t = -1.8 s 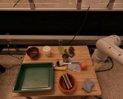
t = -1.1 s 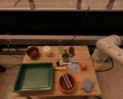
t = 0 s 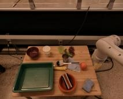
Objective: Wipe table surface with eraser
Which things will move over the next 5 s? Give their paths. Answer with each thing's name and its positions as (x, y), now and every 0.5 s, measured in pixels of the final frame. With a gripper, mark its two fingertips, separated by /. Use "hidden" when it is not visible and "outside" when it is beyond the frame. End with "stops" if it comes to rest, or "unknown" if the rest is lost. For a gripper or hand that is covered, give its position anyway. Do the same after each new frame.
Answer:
robot's right gripper: (95, 70)/(92, 58) (95, 70)/(92, 58) (89, 72)/(88, 61) (83, 81)/(83, 69) (77, 84)/(79, 72) (71, 86)/(74, 74) (65, 87)/(68, 75) (64, 87)/(66, 75) (64, 87)/(66, 75) (63, 87)/(68, 76) (64, 85)/(69, 75)

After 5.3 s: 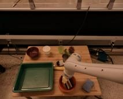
striped eraser: (67, 81) (67, 81) (67, 82) (67, 82) (71, 78) (74, 71) (76, 66) (76, 63) (76, 63) (75, 67) (76, 71)
orange bowl: (67, 83) (67, 83) (67, 84) (67, 84) (68, 83) (73, 81) (75, 79) (75, 79) (74, 79) (75, 82) (75, 86)
robot's right gripper: (63, 83)/(69, 74) (61, 82)/(67, 73) (62, 79)/(65, 75) (64, 77)/(64, 77) (67, 72)/(68, 71) (72, 66)/(72, 65) (73, 61)/(74, 61) (74, 58)/(75, 58) (74, 58)/(75, 57) (73, 63)/(73, 62) (73, 67)/(74, 67)

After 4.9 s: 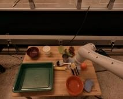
striped eraser: (75, 70) (78, 73) (74, 70) (66, 72) (64, 74) (70, 74) (75, 74) (76, 72) (71, 70) (67, 71) (66, 73)
orange bowl: (75, 86) (75, 87) (75, 87) (75, 87) (75, 87) (76, 88) (78, 89) stops
robot's right gripper: (73, 66)/(73, 65) (75, 69)/(75, 68) (71, 65)/(72, 64) (63, 66)/(64, 65) (60, 69)/(60, 68) (67, 70)/(67, 70) (71, 70)/(71, 69) (73, 68)/(73, 67) (69, 66)/(69, 65) (62, 66)/(62, 65) (61, 70)/(61, 70)

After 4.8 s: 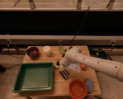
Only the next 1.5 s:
striped eraser: (64, 73) (69, 73) (74, 74) (77, 74)
robot's right gripper: (60, 68)/(61, 67) (64, 72)/(64, 71) (71, 72)/(72, 70) (72, 72)/(75, 67)

